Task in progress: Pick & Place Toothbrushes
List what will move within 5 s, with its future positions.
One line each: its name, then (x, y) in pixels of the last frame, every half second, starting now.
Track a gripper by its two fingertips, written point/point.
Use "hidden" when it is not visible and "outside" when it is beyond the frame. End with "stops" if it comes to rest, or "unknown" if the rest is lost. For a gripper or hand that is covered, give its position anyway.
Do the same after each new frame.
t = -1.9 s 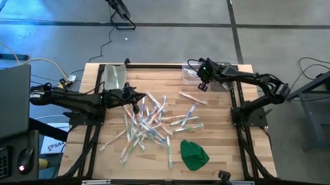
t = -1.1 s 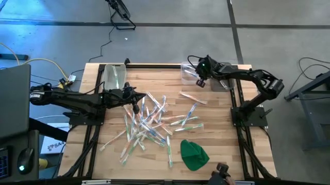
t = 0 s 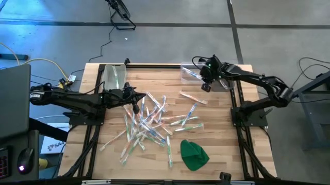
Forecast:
robot's right gripper: (202, 80)/(202, 79) (201, 82)/(201, 82) (200, 80)/(201, 80) (198, 77)/(198, 77) (192, 84)/(192, 84) (188, 96)/(188, 95) (186, 99)/(186, 98) (187, 97)/(187, 97) (186, 96)/(186, 96) (187, 92)/(187, 92) (186, 92)/(187, 91)

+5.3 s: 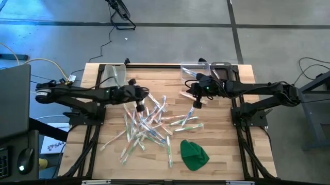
wrapped blue toothbrush: (156, 102) (156, 102) (156, 102) (156, 102) (156, 102) (156, 102) (156, 102) (158, 102) (162, 97) (169, 88) (178, 76)
robot's left gripper: (149, 93)/(149, 93) (155, 93)/(155, 96) (156, 93)/(156, 98) (151, 95)/(150, 99) (152, 97)/(151, 101) (154, 98)/(152, 102) (153, 100)/(152, 103) (153, 102)/(152, 103) (154, 96)/(154, 97) (166, 87)/(166, 88) (174, 74)/(174, 75)

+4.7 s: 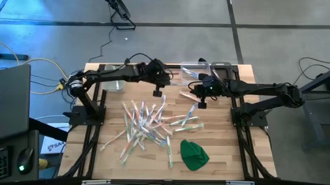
wrapped blue toothbrush: (173, 84) (182, 70) (183, 71) (185, 75) (185, 74) (185, 74) (185, 73) (186, 72) (187, 69) (189, 70) (191, 72)
robot's left gripper: (170, 82)/(170, 83) (177, 73)/(176, 73) (179, 72)/(178, 73) (180, 76)/(179, 76) (179, 76)/(179, 77) (180, 72)/(179, 74) (179, 69)/(179, 75) (175, 67)/(175, 73) (171, 70)/(170, 75) (169, 77)/(169, 78) (169, 78)/(169, 78)
robot's right gripper: (190, 92)/(190, 92) (191, 80)/(191, 80) (186, 74)/(188, 71) (184, 76)/(186, 71) (183, 74)/(184, 73) (184, 73)/(184, 73) (184, 74)/(184, 73) (188, 68)/(189, 67) (187, 66)/(187, 65) (190, 62)/(190, 62) (190, 65)/(191, 65)

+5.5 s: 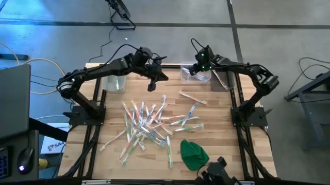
robot's left gripper: (168, 79)/(168, 79) (168, 79)/(168, 79) (168, 79)/(168, 79) (167, 79)/(167, 79) (155, 86)/(155, 86) (143, 89)/(143, 89) (141, 93)/(141, 93) (139, 91)/(139, 91) (135, 93)/(135, 93) (136, 95)/(136, 95) (132, 100)/(136, 102)
robot's right gripper: (192, 68)/(194, 67) (199, 66)/(202, 64) (196, 66)/(197, 64) (195, 72)/(196, 71) (196, 75)/(196, 74) (195, 74)/(195, 74) (195, 73)/(195, 73) (195, 73)/(195, 73) (195, 73)/(195, 73) (197, 76)/(197, 76) (197, 76)/(197, 76)

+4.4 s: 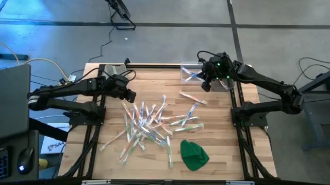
robot's left gripper: (136, 95)/(136, 95) (133, 99)/(137, 101) (130, 101)/(134, 102) (132, 102)/(137, 103) (132, 102)/(137, 103) (134, 100)/(138, 101) (128, 101)/(133, 102) (131, 100)/(136, 101) (131, 100)/(136, 101) (132, 102)/(137, 103) (132, 104)/(137, 105)

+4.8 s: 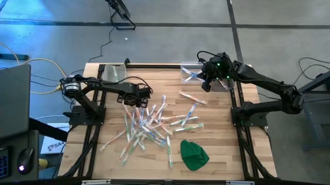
wrapped orange toothbrush: (139, 114) (138, 113) (138, 112) (147, 100) (158, 83) (171, 66) (174, 64) stops
robot's left gripper: (132, 104)/(137, 105) (134, 103)/(137, 104) (138, 102)/(138, 102) (152, 88)/(152, 88) (161, 71)/(162, 71) (176, 57)/(177, 58) (180, 55)/(180, 56) (180, 57)/(180, 58) stops
robot's right gripper: (197, 76)/(197, 76) (197, 76)/(197, 76) (197, 76)/(197, 76) (197, 76)/(197, 76) (197, 76)/(197, 76) (191, 73)/(192, 73) (185, 68)/(185, 67) (172, 74)/(172, 67) (169, 74)/(169, 71) (169, 71)/(170, 71) (170, 71)/(170, 70)

